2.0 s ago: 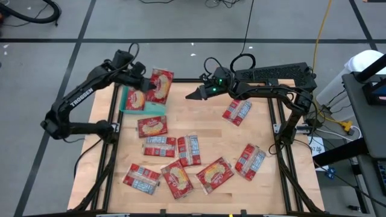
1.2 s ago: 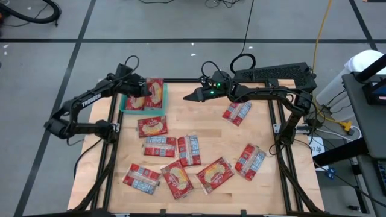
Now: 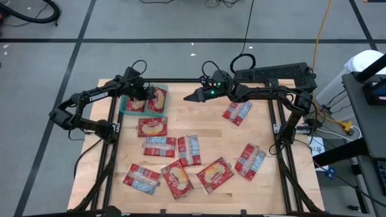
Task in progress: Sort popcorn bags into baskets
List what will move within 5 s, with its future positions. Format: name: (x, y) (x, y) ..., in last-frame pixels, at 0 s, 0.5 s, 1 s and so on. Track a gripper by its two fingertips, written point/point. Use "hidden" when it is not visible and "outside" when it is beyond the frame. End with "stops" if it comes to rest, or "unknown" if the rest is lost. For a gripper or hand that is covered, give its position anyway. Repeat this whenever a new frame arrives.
red popcorn bag: (237, 112) (237, 112) (237, 112) (237, 112) (237, 112) (237, 112) (237, 112) (237, 112) (235, 110) (221, 106) (214, 108)
robot's left gripper: (152, 98)/(156, 97) (147, 91)/(151, 90) (151, 98)/(151, 98) (153, 101)/(154, 101) (155, 96)/(155, 96) (153, 96)/(154, 97) (158, 104)/(158, 104) (158, 105)/(159, 105) (157, 103)/(158, 103) (163, 96)/(165, 97) (181, 98)/(185, 105)
robot's right gripper: (184, 98)/(185, 98) (184, 98)/(185, 98) (184, 99)/(185, 99) (183, 102)/(184, 102) (193, 101)/(195, 101) (230, 101)/(233, 102) (238, 117)/(242, 118) (236, 118)/(243, 120) (239, 119)/(240, 119) (227, 112)/(227, 112) (219, 111)/(219, 111)

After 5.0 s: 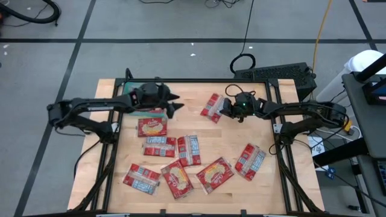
red popcorn bag: (214, 108) (214, 108) (215, 108) (215, 108) (216, 107) (216, 105) (212, 104) (213, 107) (216, 102) (219, 98) (212, 99)
robot's left gripper: (181, 98)/(185, 105) (193, 103)/(196, 108) (206, 109)/(207, 117) (201, 113)/(204, 121) (205, 115)/(205, 115) (207, 106)/(207, 106) (207, 99)/(207, 99) (208, 100)/(208, 100) (205, 92)/(206, 94) (183, 89)/(187, 92) (182, 95)/(185, 97)
robot's right gripper: (219, 111)/(219, 111) (221, 105)/(221, 105) (228, 100)/(228, 100) (229, 100)/(229, 100) (230, 102)/(230, 102) (227, 102)/(228, 101) (224, 111)/(226, 102) (212, 109)/(216, 101) (217, 100)/(217, 99) (223, 97)/(223, 97) (216, 99)/(216, 99)

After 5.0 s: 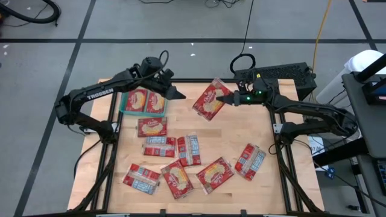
red popcorn bag: (212, 99) (202, 107) (198, 105) (193, 104) (193, 104) (184, 93) (161, 91) (141, 92) (139, 92) (138, 90) (138, 96)
robot's left gripper: (182, 95)/(185, 97) (183, 98)/(184, 101) (185, 98)/(186, 101) (186, 99)/(187, 100) (190, 100)/(190, 100) (180, 87)/(180, 87) (152, 86)/(152, 86) (137, 88)/(138, 88) (141, 89)/(141, 89) (137, 85)/(137, 85) (136, 93)/(137, 94)
robot's right gripper: (216, 99)/(216, 99) (207, 105)/(207, 105) (198, 103)/(198, 103) (197, 102)/(197, 102) (197, 102)/(198, 102) (200, 95)/(201, 95) (202, 90)/(204, 90) stops

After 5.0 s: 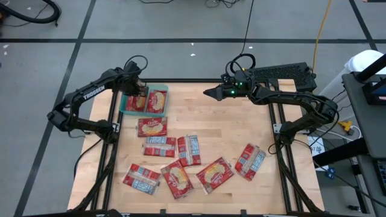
red popcorn bag: (138, 96) (136, 101) (136, 102) (136, 103) stops
robot's left gripper: (136, 94)/(137, 94) (132, 97)/(136, 98) (137, 98)/(143, 98) (142, 105)/(143, 105) (131, 107)/(131, 108) (140, 106)/(140, 106) (133, 104)/(133, 104) (145, 106)/(145, 106) (144, 131)/(145, 133) (141, 147)/(143, 153) (140, 147)/(144, 155)
robot's right gripper: (204, 92)/(205, 91) (204, 92)/(205, 91) (204, 94)/(206, 93) (204, 95)/(206, 95) (204, 96)/(206, 95) (204, 96)/(206, 95) (204, 96)/(206, 95) (204, 96)/(206, 95) (202, 100)/(204, 100) (198, 111)/(200, 111) (198, 111)/(200, 110)

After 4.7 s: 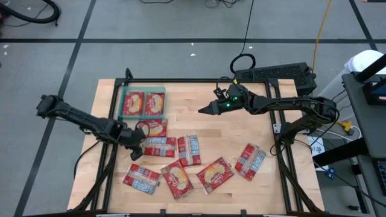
red popcorn bag: (159, 146) (167, 147) (175, 148) (182, 149) (187, 150) (191, 149) (192, 147) (192, 145) (192, 143) (193, 137) (200, 109)
robot's left gripper: (139, 146)/(142, 154) (143, 146)/(147, 154) (159, 150)/(160, 153) (164, 152)/(164, 152) (172, 153)/(172, 153) (178, 150)/(178, 150) (179, 146)/(179, 146) (179, 146)/(179, 146) (180, 141)/(180, 141) (178, 128)/(179, 129) (168, 103)/(168, 101)
robot's right gripper: (198, 111)/(200, 111) (199, 111)/(200, 110) (199, 112)/(200, 111) (202, 122)/(204, 122) (204, 134)/(208, 133) (192, 139)/(194, 136) (192, 138)/(191, 135) (186, 136)/(185, 133) (189, 144)/(188, 141) (188, 132)/(188, 132) (199, 105)/(199, 105)

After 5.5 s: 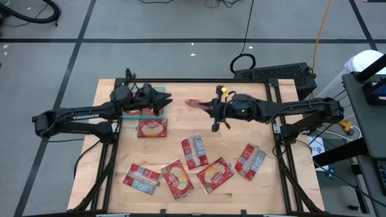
red popcorn bag: (198, 105) (193, 107) (192, 109) (187, 103) (179, 93) (171, 94) (173, 97) (173, 96) (177, 91) stops
robot's left gripper: (173, 100)/(172, 95) (181, 107)/(179, 98) (188, 105)/(187, 99) (189, 100)/(189, 100) (174, 82)/(174, 82) (170, 86)/(169, 86) (170, 88)/(170, 88) (171, 87)/(171, 87) (169, 80)/(168, 78) (172, 87)/(172, 86) (171, 88)/(172, 88)
robot's right gripper: (198, 106)/(198, 106) (193, 111)/(193, 111) (190, 114)/(190, 114) (193, 118)/(192, 114) (196, 115)/(197, 108) (193, 97)/(194, 98) (182, 98)/(183, 100) (179, 96)/(179, 97) (183, 89)/(183, 89) (184, 86)/(184, 86) (183, 90)/(183, 90)

